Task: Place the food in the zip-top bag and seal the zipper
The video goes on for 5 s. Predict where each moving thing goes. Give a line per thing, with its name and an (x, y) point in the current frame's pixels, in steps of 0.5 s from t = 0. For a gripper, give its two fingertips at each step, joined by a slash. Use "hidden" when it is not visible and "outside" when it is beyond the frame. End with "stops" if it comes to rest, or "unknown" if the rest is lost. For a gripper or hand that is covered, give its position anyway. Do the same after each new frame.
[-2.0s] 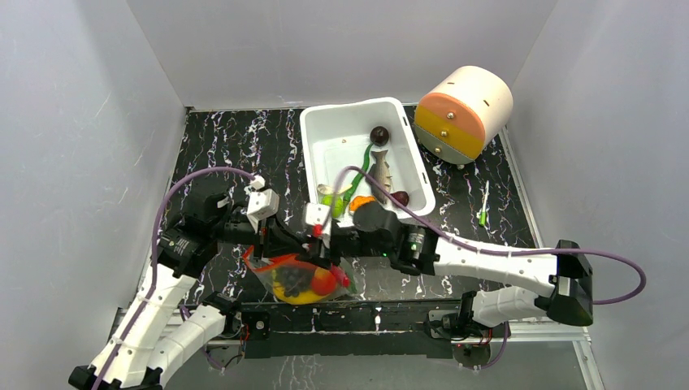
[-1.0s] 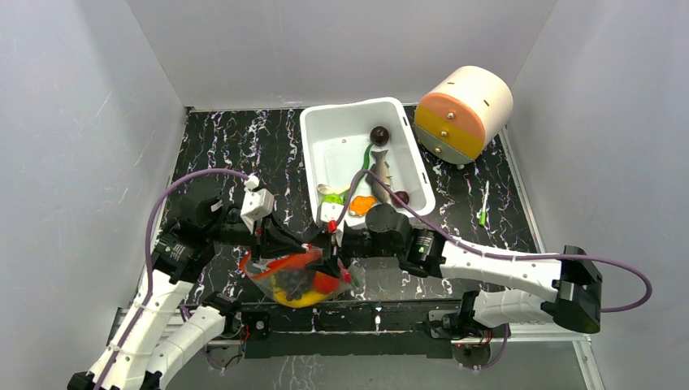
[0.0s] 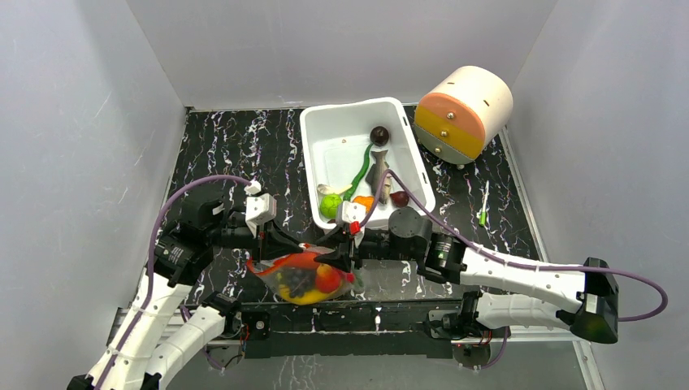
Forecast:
robot's right gripper: (313, 257)/(315, 247) (308, 254)/(309, 245) (307, 252)/(307, 247) (307, 249)/(307, 249) (309, 245)/(309, 245) (305, 255)/(306, 250) (303, 253)/(303, 253) (305, 250)/(305, 250) (307, 246)/(307, 246) (303, 260)/(303, 251) (299, 259)/(299, 253)

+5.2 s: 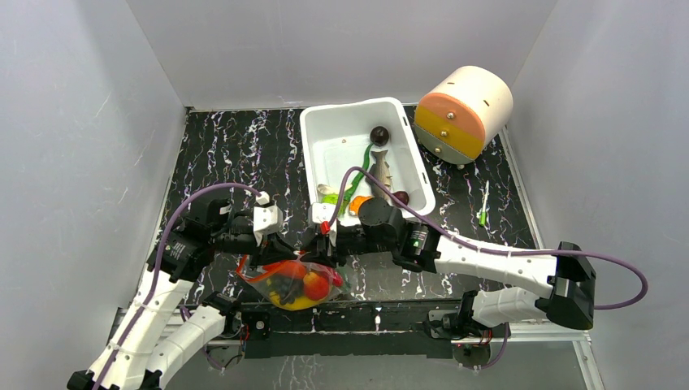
clear zip-top bag of toy food: (294, 280) (294, 280) (297, 277) (299, 274) (301, 271) (306, 267) (306, 269) (302, 275) (303, 278) (305, 277) (320, 271)
robot's right gripper: (299, 258)/(299, 254) (300, 252)/(300, 252) (305, 245)/(305, 245) (320, 241)/(320, 241) (336, 235)/(336, 235) (351, 229)/(351, 229) (369, 213)/(369, 213) (359, 226)/(366, 213) (322, 262)/(323, 244) (324, 252)/(324, 252) (350, 239)/(350, 239)

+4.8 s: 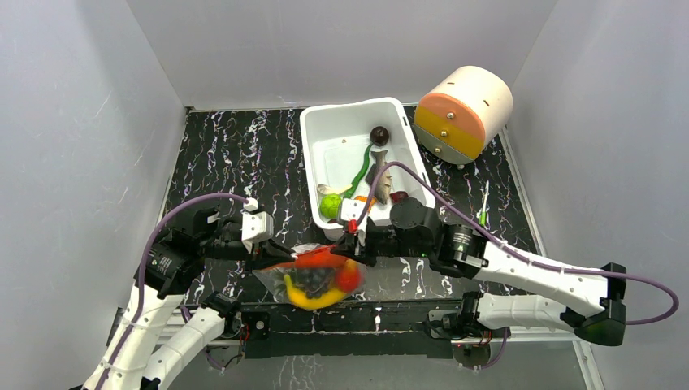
clear zip-top bag of toy food: (310, 277) (336, 261) (326, 261) (289, 264) (264, 255) (268, 235) (257, 217) (239, 201) (233, 197) stops
robot's left gripper: (295, 256)/(295, 257) (294, 255)/(294, 255) (292, 254)/(292, 255) (275, 243)/(276, 243) (253, 234)/(253, 234) (238, 201)/(238, 201) (235, 180)/(236, 180) (201, 161)/(202, 161) (184, 160)/(219, 160) (225, 176)/(255, 169) (257, 201)/(282, 198)
robot's right gripper: (330, 250)/(330, 250) (358, 233)/(358, 233) (376, 224)/(376, 224) (362, 235)/(362, 235) (334, 249)/(338, 235) (342, 253)/(355, 216) (353, 241)/(372, 209) (376, 216)/(403, 198) (378, 219)/(408, 208) (389, 214)/(421, 214) (392, 208)/(423, 209)

